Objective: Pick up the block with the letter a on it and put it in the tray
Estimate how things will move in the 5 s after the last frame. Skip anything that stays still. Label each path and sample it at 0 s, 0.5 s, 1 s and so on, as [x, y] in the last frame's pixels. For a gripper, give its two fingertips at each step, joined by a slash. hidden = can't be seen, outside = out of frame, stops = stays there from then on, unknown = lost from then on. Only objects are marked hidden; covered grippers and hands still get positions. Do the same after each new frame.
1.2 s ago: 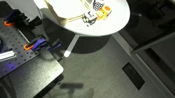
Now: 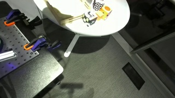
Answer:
black two-finger gripper: outside outside outside outside outside outside outside [90, 3]/[106, 9] [89, 5]/[104, 10] [88, 8]/[101, 13] [88, 11]/[98, 16]

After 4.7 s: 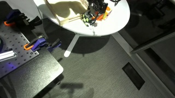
checkered soft block with letter A: [90, 18] [90, 18] [90, 19] [90, 17] [90, 11] [87, 4] [85, 4] [77, 5] [75, 6] stops
black two-finger gripper: [88, 10]/[100, 15] [88, 12]/[97, 17] [89, 14]/[95, 17] [89, 12]/[94, 15] [88, 6]/[93, 9] [86, 0]/[91, 2] [84, 0]/[89, 2] [76, 0]/[81, 1] [72, 0]/[79, 1] outside outside

